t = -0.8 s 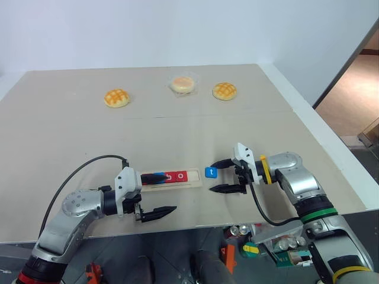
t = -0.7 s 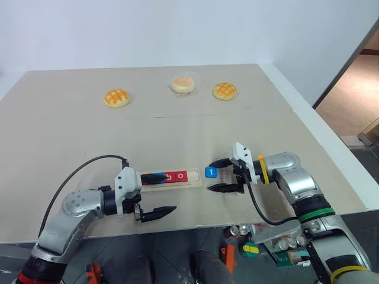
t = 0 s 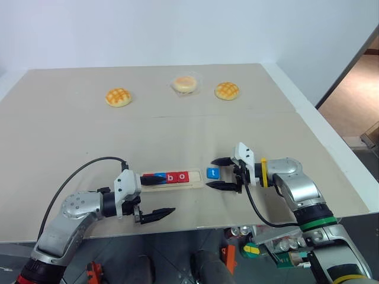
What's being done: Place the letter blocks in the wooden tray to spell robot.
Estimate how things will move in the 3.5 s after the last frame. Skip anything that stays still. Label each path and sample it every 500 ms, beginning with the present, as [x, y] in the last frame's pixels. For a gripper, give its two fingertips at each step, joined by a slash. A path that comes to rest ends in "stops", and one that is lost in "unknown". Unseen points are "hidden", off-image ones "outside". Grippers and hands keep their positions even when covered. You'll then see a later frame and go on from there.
blue letter t block: [213, 173] [210, 174] [208, 162] [197, 174] stops
left gripper: [167, 179]/[176, 208] [166, 178]/[175, 207] [163, 173]/[174, 200] [158, 169]/[172, 192] [159, 170]/[173, 193] [158, 170]/[172, 193] [155, 170]/[170, 193] [153, 170]/[168, 192]
right gripper: [210, 163]/[205, 184] [209, 169]/[206, 179] [207, 156]/[204, 167] [196, 168]/[195, 181] [194, 166]/[194, 184] [194, 165]/[193, 186] [198, 169]/[198, 178] [201, 171]/[201, 173]

